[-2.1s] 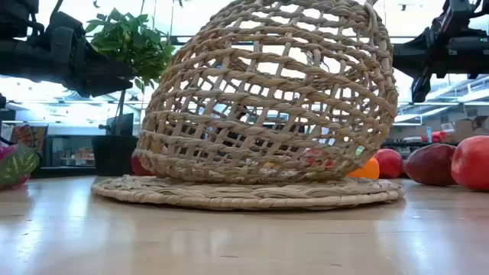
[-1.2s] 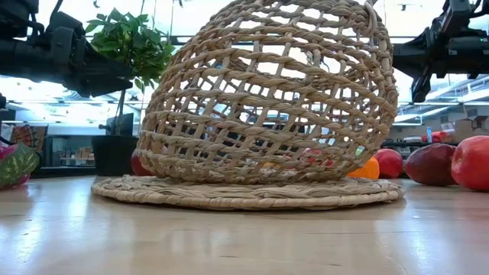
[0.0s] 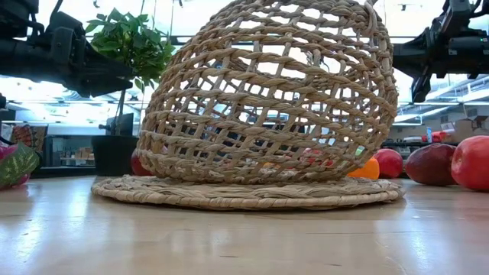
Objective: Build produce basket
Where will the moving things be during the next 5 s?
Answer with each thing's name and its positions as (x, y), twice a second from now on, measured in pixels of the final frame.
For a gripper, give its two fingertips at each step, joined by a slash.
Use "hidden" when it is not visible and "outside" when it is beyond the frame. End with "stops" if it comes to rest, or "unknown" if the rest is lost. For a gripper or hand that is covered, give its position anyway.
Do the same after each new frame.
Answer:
robot's right gripper: (377, 56)/(377, 58) (388, 28)/(387, 31) (391, 15)/(390, 18) (382, 33)/(381, 36) (390, 13)/(388, 16) (407, 53)/(407, 56) (411, 81)/(419, 96) (431, 95)/(434, 116) (468, 94)/(463, 117) (468, 89)/(472, 114) (431, 92)/(457, 113)

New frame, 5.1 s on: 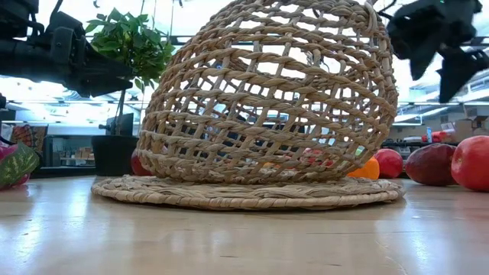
orange fruit: (363, 170) (363, 170) (363, 170) (363, 170) (363, 170) (364, 170) (365, 170) (366, 167) (359, 132) (337, 61) hidden
robot's right gripper: (413, 81)/(442, 101) (383, 93)/(417, 104) (379, 116)/(409, 122) (356, 73)/(378, 88) (344, 122)/(367, 129) (347, 148)/(367, 152) (350, 164)/(368, 166) (355, 170)/(371, 171) (345, 135)/(362, 141) (320, 57)/(334, 76) outside/(321, 9)

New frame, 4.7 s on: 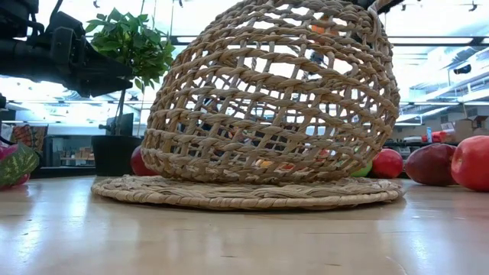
robot's right gripper: (318, 18)/(326, 43) outside outside outside outside outside outside outside outside outside outside

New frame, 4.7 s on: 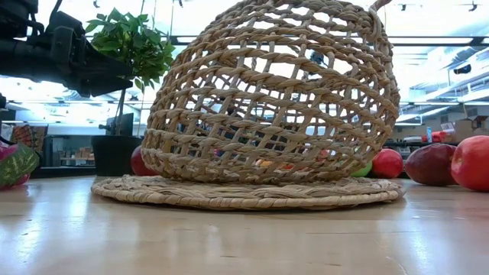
orange fruit: hidden hidden hidden hidden hidden (305, 17) (316, 40) (313, 46) (304, 40) (285, 34) (271, 36)
robot's right gripper: outside outside outside outside outside (290, 13)/(311, 37) (302, 39)/(325, 56) (308, 42)/(330, 59) (297, 20)/(308, 45) (274, 25)/(288, 52) (260, 13)/(271, 41)

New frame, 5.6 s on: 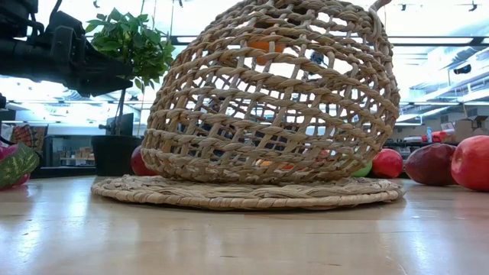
orange fruit: (265, 46) (248, 85) (254, 100) (262, 131) (289, 141) (311, 146) (325, 150) stops
robot's right gripper: (259, 30)/(267, 51) (246, 79)/(249, 85) (254, 97)/(250, 99) (264, 107)/(262, 122) (246, 65)/(247, 90) outside/(260, 18) (306, 9)/(316, 31) (321, 77)/(334, 91) (309, 122)/(322, 133) (306, 150)/(318, 156) (310, 162)/(321, 167)

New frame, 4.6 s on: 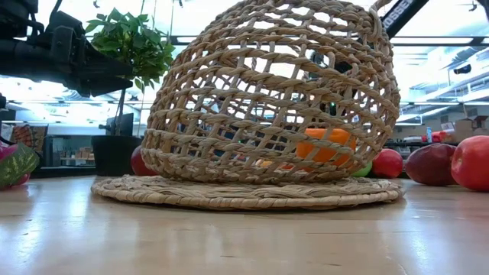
robot's right gripper: (307, 156)/(318, 161) (310, 158)/(321, 164) (309, 129)/(321, 138) (309, 69)/(323, 89) outside/(316, 17) outside outside outside outside outside outside

